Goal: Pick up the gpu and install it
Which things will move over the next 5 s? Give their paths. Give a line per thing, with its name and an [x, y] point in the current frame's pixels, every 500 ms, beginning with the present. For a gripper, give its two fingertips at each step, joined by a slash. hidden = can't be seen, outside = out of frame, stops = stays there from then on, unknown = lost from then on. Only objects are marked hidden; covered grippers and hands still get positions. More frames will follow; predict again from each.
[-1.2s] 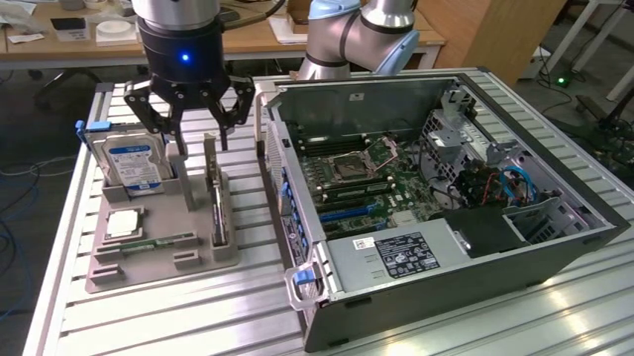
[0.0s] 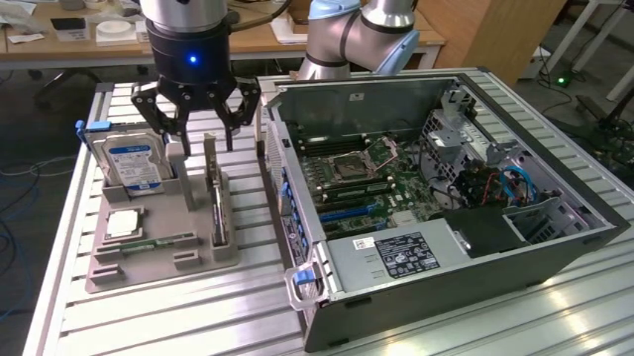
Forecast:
gripper: [227, 149]/[190, 153] [228, 153]/[190, 157] [230, 165]/[191, 170] [230, 167]/[192, 172] [230, 169]/[192, 174] [230, 169]/[192, 174] [230, 169]/[192, 174] [230, 167]/[192, 171] [230, 170]/[193, 174] [231, 174]/[194, 179] [231, 177]/[195, 182]

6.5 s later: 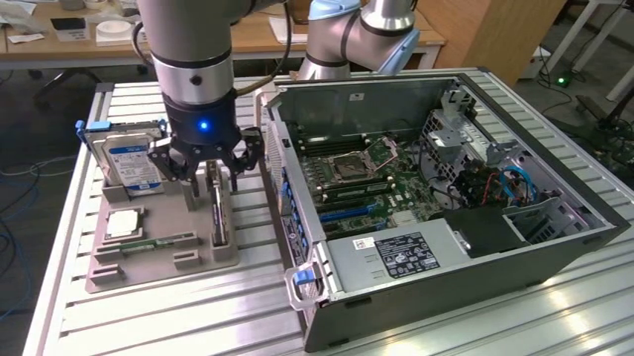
gripper: [232, 188]/[198, 192] [233, 192]/[199, 196] [233, 195]/[199, 200] [234, 202]/[201, 207] [234, 202]/[201, 207] [234, 202]/[201, 207] [234, 203]/[201, 208] [234, 204]/[202, 209] stops

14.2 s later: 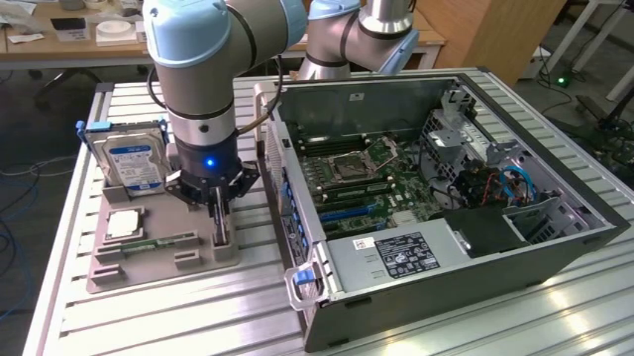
graphics card: [219, 206] [219, 206] [218, 202] [217, 197] [216, 192] [215, 187] [215, 185] [215, 185] [214, 183] [212, 172] [210, 160]
gripper: [224, 211]/[213, 213] [224, 211]/[213, 213] [224, 207]/[212, 209] [223, 201]/[211, 202] [222, 193]/[209, 195] [221, 191]/[209, 193] [221, 191]/[209, 193] [221, 191]/[209, 193] [221, 188]/[208, 190] [219, 179]/[206, 181] [218, 168]/[204, 170]

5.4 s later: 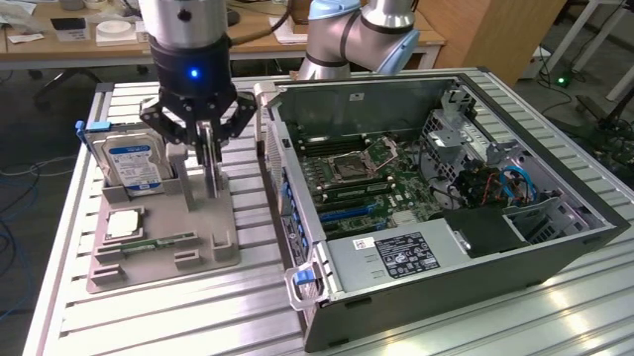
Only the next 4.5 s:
graphics card: [209, 151] [207, 138] [205, 125] [202, 110] [200, 98] [198, 86] [201, 86] [203, 86] [206, 85] [209, 85]
gripper: [216, 159]/[202, 161] [215, 148]/[200, 149] [213, 135]/[198, 136] [211, 122]/[195, 123] [209, 107]/[192, 108] [208, 100]/[191, 101] [208, 100]/[192, 101] [213, 100]/[196, 101] stops

